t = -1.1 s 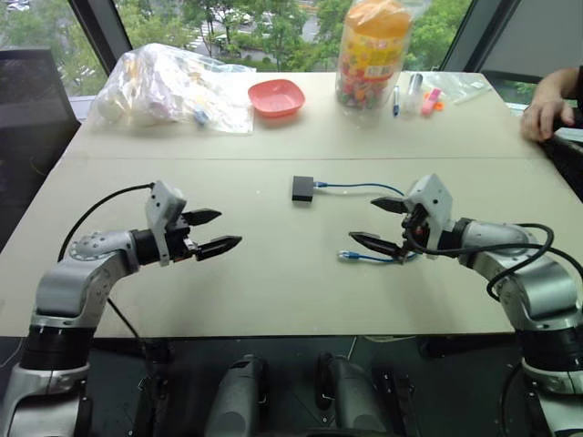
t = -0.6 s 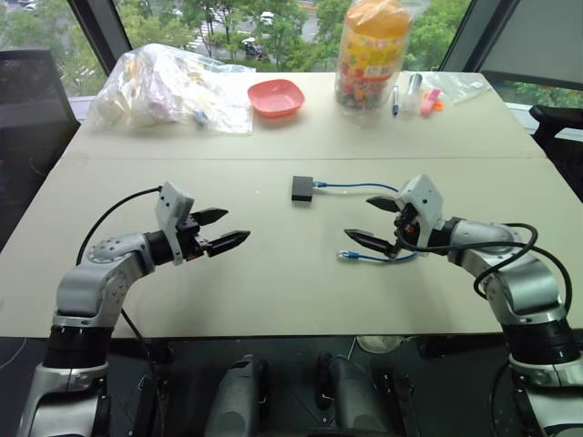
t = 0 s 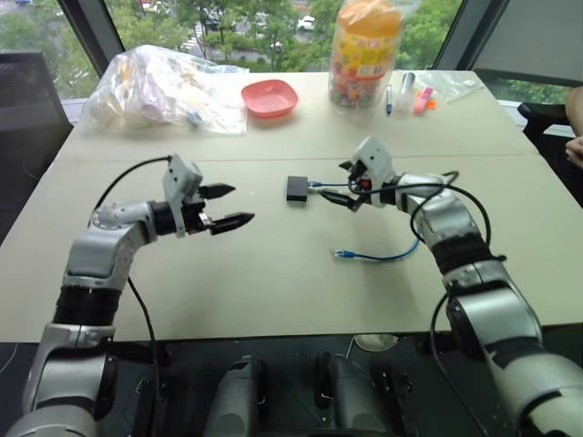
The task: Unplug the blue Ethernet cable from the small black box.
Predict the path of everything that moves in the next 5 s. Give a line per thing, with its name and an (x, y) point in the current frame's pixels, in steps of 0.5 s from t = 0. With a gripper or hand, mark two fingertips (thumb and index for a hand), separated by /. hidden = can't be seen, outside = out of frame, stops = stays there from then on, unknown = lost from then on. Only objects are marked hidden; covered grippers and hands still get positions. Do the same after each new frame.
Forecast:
small black box: (297, 188) (290, 170) (283, 148) (272, 129) (276, 108) (272, 115) (280, 117) (282, 117) (284, 118) (275, 117) (249, 104)
blue Ethernet cable: (373, 220) (369, 211) (365, 200) (360, 189) (360, 178) (358, 182) (364, 185) (369, 180) (372, 178) (380, 179) (404, 186)
left gripper: (236, 188)/(255, 215) (229, 171)/(251, 195) (222, 159)/(246, 179) (240, 138)/(258, 148) (261, 120)/(270, 122) (268, 115)/(275, 118) (272, 117)/(277, 121) (274, 117)/(280, 121) (276, 118)/(281, 122) (266, 117)/(272, 121) (239, 108)/(244, 112)
right gripper: (339, 166)/(318, 192) (327, 156)/(314, 173) (315, 141)/(310, 148) (306, 124)/(303, 127) (313, 101)/(311, 104) (309, 106)/(306, 108) (305, 107)/(302, 112) (301, 105)/(297, 109) (300, 105)/(295, 108) (318, 107)/(314, 109) (375, 107)/(370, 111)
human hand: (567, 146)/(570, 157) (568, 144)/(572, 161) (566, 146)/(573, 166) (567, 145)/(574, 167) (567, 145)/(574, 167) (567, 146)/(575, 167) (571, 151)/(577, 168) (574, 157)/(579, 170) (577, 160)/(581, 171) (577, 147)/(579, 168) (578, 146)/(579, 166)

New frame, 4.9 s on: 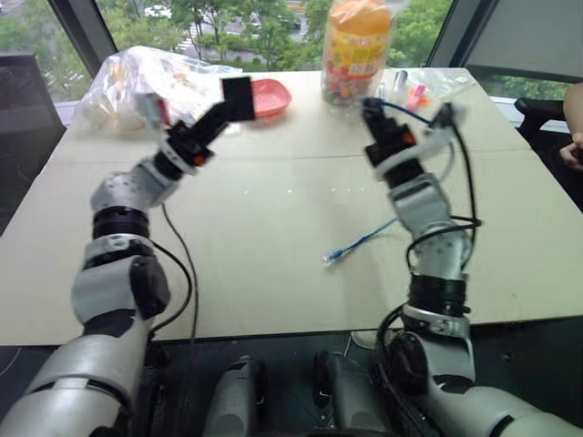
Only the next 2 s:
small black box: (238, 98) (292, 125) (316, 162) (318, 180) (324, 186)
blue Ethernet cable: (404, 181) (405, 205) (407, 213) stops
left gripper: (228, 103)/(232, 107) (284, 127)/(290, 132) (310, 162)/(316, 169) (295, 173)/(308, 186) (276, 171)/(301, 193)
right gripper: (371, 99)/(365, 103) (392, 136)/(387, 141) (390, 162)/(359, 170) (390, 166)/(346, 175) (394, 168)/(349, 177)

